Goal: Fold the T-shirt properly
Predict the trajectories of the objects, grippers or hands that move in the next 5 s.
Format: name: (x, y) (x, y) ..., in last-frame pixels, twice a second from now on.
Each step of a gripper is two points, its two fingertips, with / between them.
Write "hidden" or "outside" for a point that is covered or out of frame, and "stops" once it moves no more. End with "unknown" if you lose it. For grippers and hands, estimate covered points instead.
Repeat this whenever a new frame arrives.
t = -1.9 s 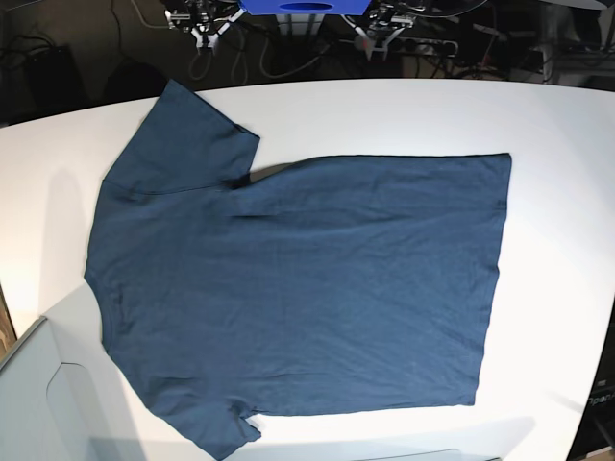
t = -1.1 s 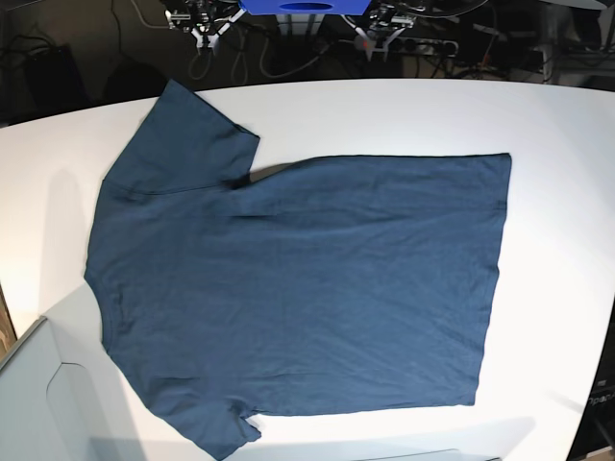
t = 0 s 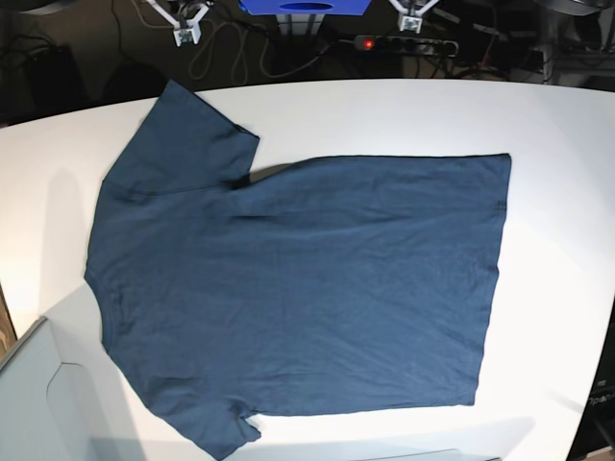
robot's left gripper: (407, 7)/(407, 7) (436, 48)/(436, 48) (468, 106)/(440, 101) (502, 142)/(475, 144) (525, 153)/(503, 160) (525, 158)/(504, 166) (514, 161)/(512, 161) stops
robot's right gripper: (194, 15)/(193, 16) (176, 54)/(175, 54) (183, 87)/(183, 87) (200, 102)/(161, 114) (189, 109)/(150, 120) (189, 115)/(150, 126) (161, 128)/(121, 136) (157, 130)/(120, 136) (164, 129)/(141, 135) (148, 128)/(147, 129) (125, 137)/(124, 137)

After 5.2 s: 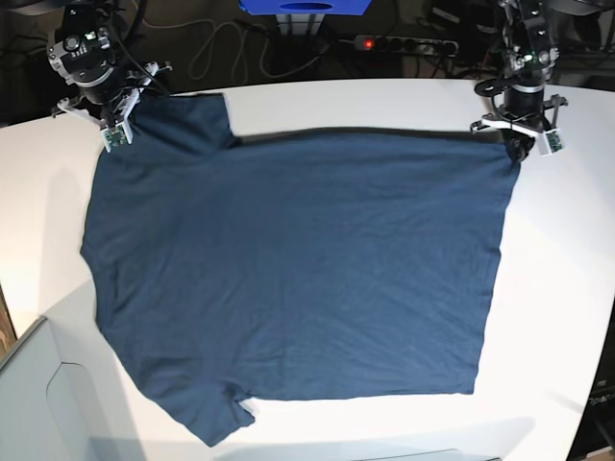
dark blue T-shirt: (283, 265) (283, 261) (285, 280) (286, 298) (286, 303) (286, 305) (286, 307) (286, 307) (286, 307) (286, 307) (286, 299)
robot's left gripper: (527, 155)/(526, 155) (528, 150)/(526, 150) (531, 192)/(530, 193) (528, 234)/(527, 235) (520, 256)/(518, 257) (522, 268)/(520, 269) (525, 261)/(511, 268) (537, 223)/(515, 236) (520, 227)/(498, 239) (505, 232)/(504, 232) (506, 225)/(504, 226)
robot's right gripper: (119, 128)/(117, 129) (117, 138)/(115, 138) (109, 202)/(108, 202) (119, 273)/(117, 273) (136, 298)/(135, 299) (125, 308)/(124, 308) (135, 303)/(116, 307) (133, 283)/(103, 291) (111, 270)/(81, 275) (92, 233)/(65, 234) (88, 229)/(87, 229)

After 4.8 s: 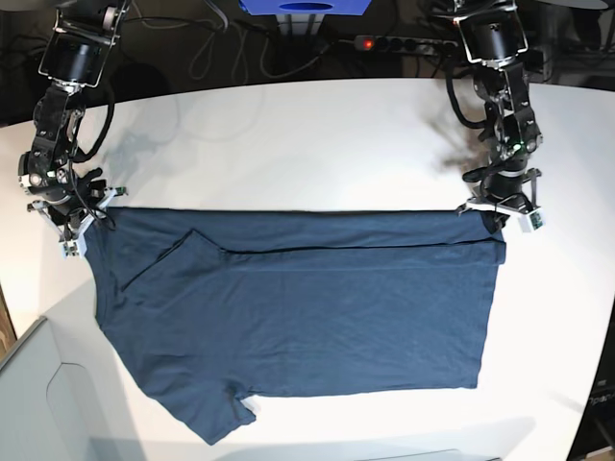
dark blue T-shirt: (286, 305) (284, 289) (288, 310) (288, 284) (287, 259) (280, 227) (278, 216) stops
robot's left gripper: (505, 228)/(504, 229) (508, 216)/(506, 217) (528, 268)/(527, 269) (525, 230)/(523, 231) (513, 176)/(511, 177) (508, 140)/(506, 141) (501, 117)/(499, 118) (525, 105)/(495, 115) (562, 219)/(532, 235) (523, 296)/(494, 309) (508, 299)/(480, 307)
robot's right gripper: (92, 227)/(77, 228) (74, 233)/(72, 234) (74, 305)/(73, 305) (72, 281)/(70, 281) (85, 183)/(84, 184) (61, 154)/(60, 155) (63, 143)/(62, 144) (53, 140)/(23, 150) (95, 264)/(63, 274) (117, 321)/(87, 325) (120, 308)/(91, 312)

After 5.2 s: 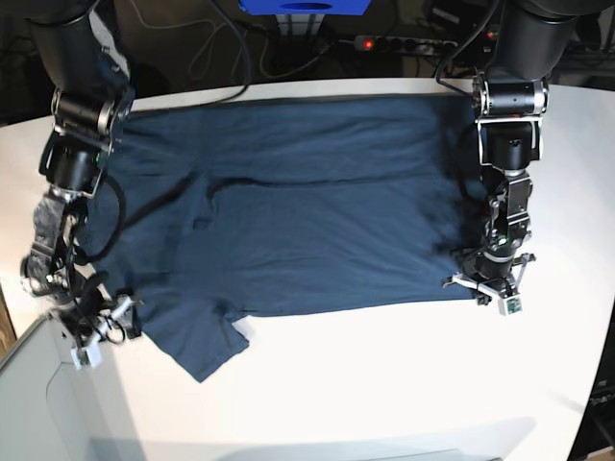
dark blue T-shirt: (278, 213) (278, 213) (278, 213) (278, 214) (280, 206) (279, 187) stops
robot's left gripper: (493, 302)/(491, 303) (492, 299)/(491, 299) (492, 294)/(491, 295) (490, 295)/(488, 296) (505, 302)/(504, 303) (494, 247)/(492, 248) (506, 232)/(484, 239) (507, 236)/(484, 244) (495, 228)/(474, 236) (500, 232)/(478, 239) (484, 233)/(483, 234)
robot's right gripper: (126, 338)/(97, 340) (133, 344)/(105, 347) (141, 319)/(113, 321) (127, 321)/(125, 321) (106, 318)/(105, 319) (109, 257)/(107, 257) (111, 265)/(70, 276) (116, 277)/(75, 287) (114, 284)/(72, 294) (114, 284)/(72, 293) (119, 310)/(80, 315)

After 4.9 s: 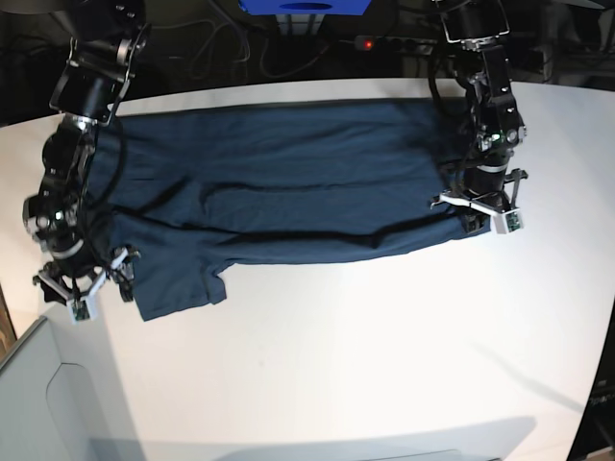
dark blue T-shirt: (279, 186) (279, 186) (278, 190) (275, 206) (278, 210) (279, 201) (280, 187) (280, 180) (278, 172) stops
robot's left gripper: (485, 233)/(481, 234) (484, 233)/(483, 233) (484, 235)/(483, 235) (496, 281)/(495, 281) (502, 299)/(501, 300) (506, 282)/(504, 282) (505, 256)/(503, 256) (516, 232)/(515, 232) (508, 212)/(506, 212) (504, 200)/(503, 200) (503, 198)/(502, 198)
robot's right gripper: (116, 304)/(75, 311) (155, 294)/(119, 300) (142, 294)/(141, 294) (124, 346)/(123, 346) (140, 350)/(138, 351) (133, 308)/(132, 308) (110, 272)/(109, 273) (117, 230)/(115, 231) (95, 207)/(93, 208) (105, 193)/(103, 193) (105, 173)/(104, 174)

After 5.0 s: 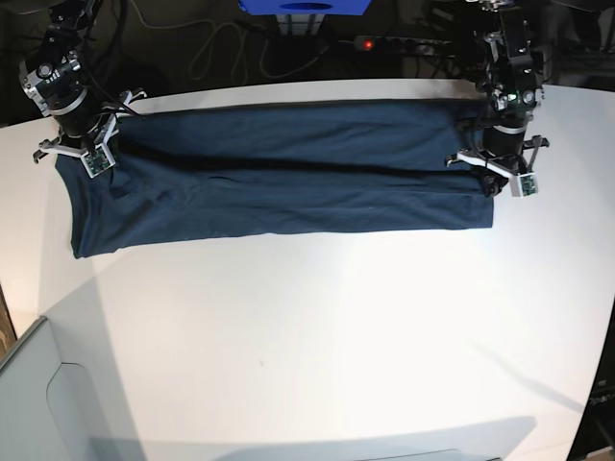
dark blue T-shirt: (276, 171) (276, 171) (276, 171) (276, 172) (277, 172) (268, 174) (245, 176) (221, 179) (216, 179) stops
robot's left gripper: (503, 198)/(502, 198) (500, 188)/(498, 188) (517, 187)/(489, 193) (512, 170)/(485, 176) (498, 177)/(495, 177) (482, 204)/(479, 204) (328, 199)/(325, 199) (276, 203)/(273, 203) (256, 200)/(253, 199) (260, 218)/(230, 209) (314, 221)/(285, 218)
robot's right gripper: (105, 173)/(104, 174) (115, 169)/(87, 182) (129, 171)/(85, 189) (142, 165)/(102, 182) (143, 163)/(105, 179) (141, 162)/(102, 178) (140, 163)/(101, 179) (140, 163)/(101, 179) (140, 164)/(101, 180) (140, 164)/(101, 180) (139, 170)/(100, 186)

